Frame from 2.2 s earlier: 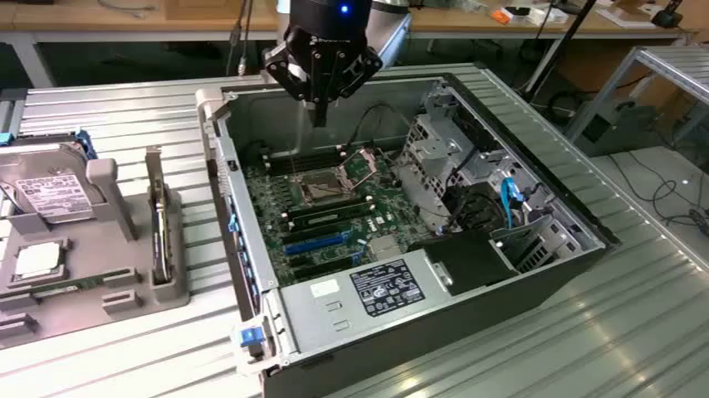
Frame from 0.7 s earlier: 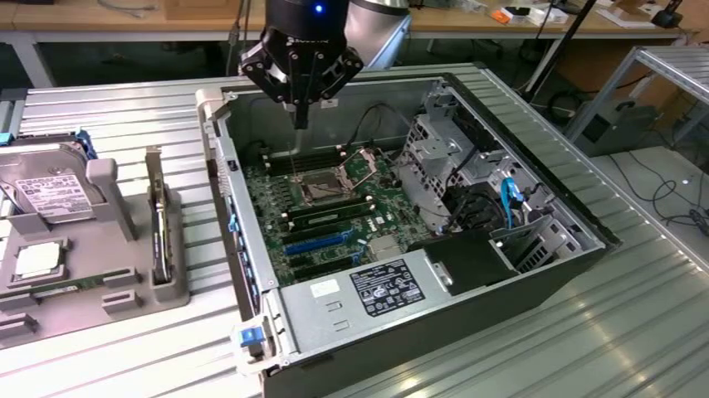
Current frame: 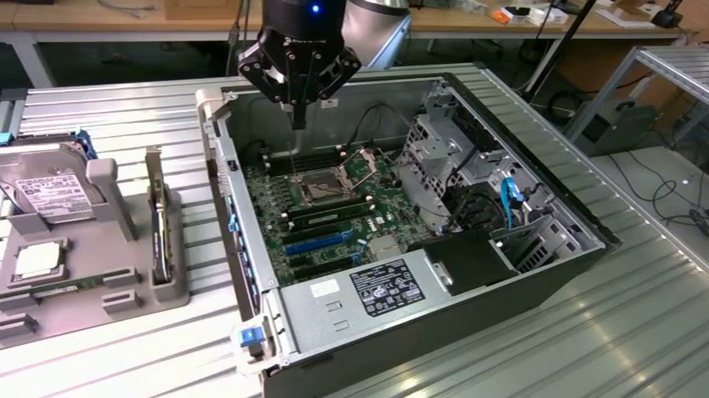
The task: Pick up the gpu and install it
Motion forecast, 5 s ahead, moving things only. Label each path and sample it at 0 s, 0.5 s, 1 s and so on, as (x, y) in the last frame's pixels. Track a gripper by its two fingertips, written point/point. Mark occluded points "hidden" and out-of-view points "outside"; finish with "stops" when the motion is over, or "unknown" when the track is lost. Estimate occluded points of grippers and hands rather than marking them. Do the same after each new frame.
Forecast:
gripper: (297, 124)/(296, 124) (295, 124)/(295, 124) (294, 125)/(294, 125) (292, 125)/(292, 125) (290, 125)/(290, 125) (288, 125)/(288, 125) (286, 126)/(285, 126) (283, 126)/(282, 126) (281, 126)/(280, 126) stops

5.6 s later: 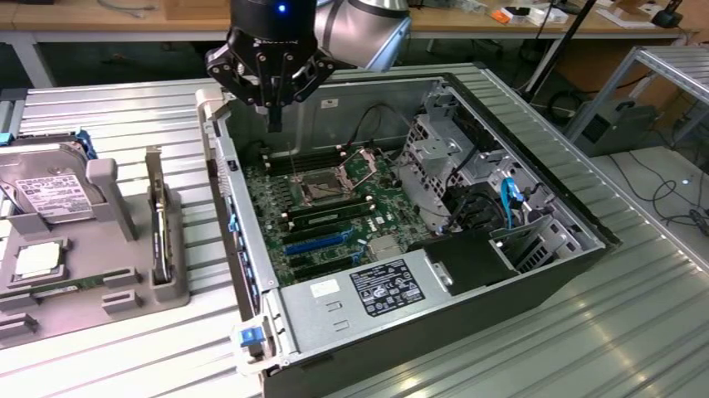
gripper: (274, 127)/(273, 127) (270, 127)/(269, 127) (267, 128)/(266, 128) (262, 128)/(261, 128) (257, 129)/(257, 129) (255, 129)/(254, 129) (252, 129)/(251, 129) (248, 130)/(247, 130) (243, 131)/(242, 131) (237, 131)/(237, 131) (233, 132)/(232, 132)

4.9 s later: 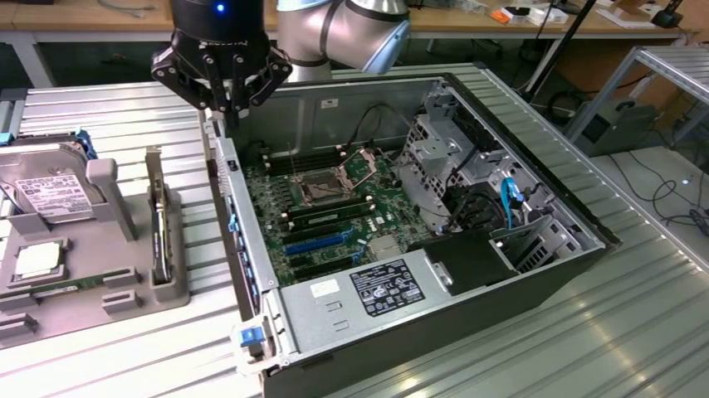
gripper: (233, 132)/(232, 132) (229, 132)/(228, 132) (226, 132)/(226, 132) (223, 133)/(222, 133) (220, 133)/(220, 133) (216, 134)/(216, 134) (213, 134)/(212, 134) (209, 134)/(209, 134) (207, 135)/(206, 135) (203, 135)/(203, 135) (200, 136)/(199, 136)

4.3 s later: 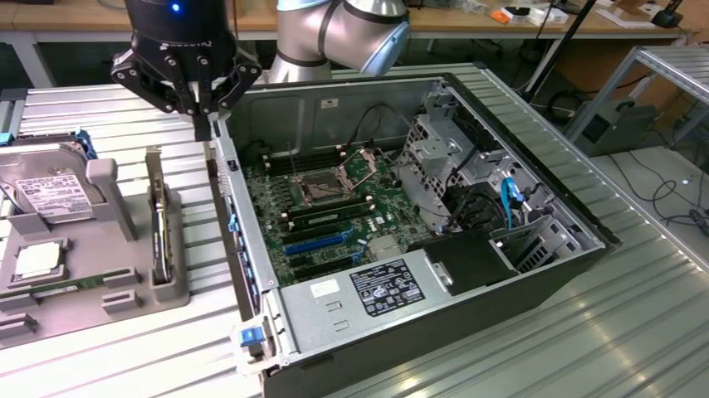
gripper: (205, 135)/(204, 135) (201, 135)/(201, 135) (198, 136)/(197, 136) (194, 136)/(194, 136) (189, 137)/(188, 137) (184, 137)/(183, 137) (181, 138)/(180, 138) (177, 138)/(177, 138) (172, 139)/(171, 139) (165, 140)/(164, 140) (159, 141)/(158, 141)

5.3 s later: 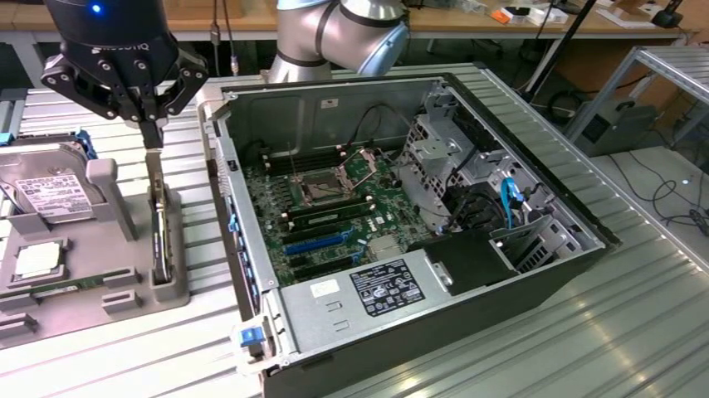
gripper: (156, 142)/(155, 142) (154, 142)/(154, 142) (155, 142)/(154, 142) (155, 142)/(154, 142) (161, 141)/(147, 143) (168, 141)/(140, 143) stops

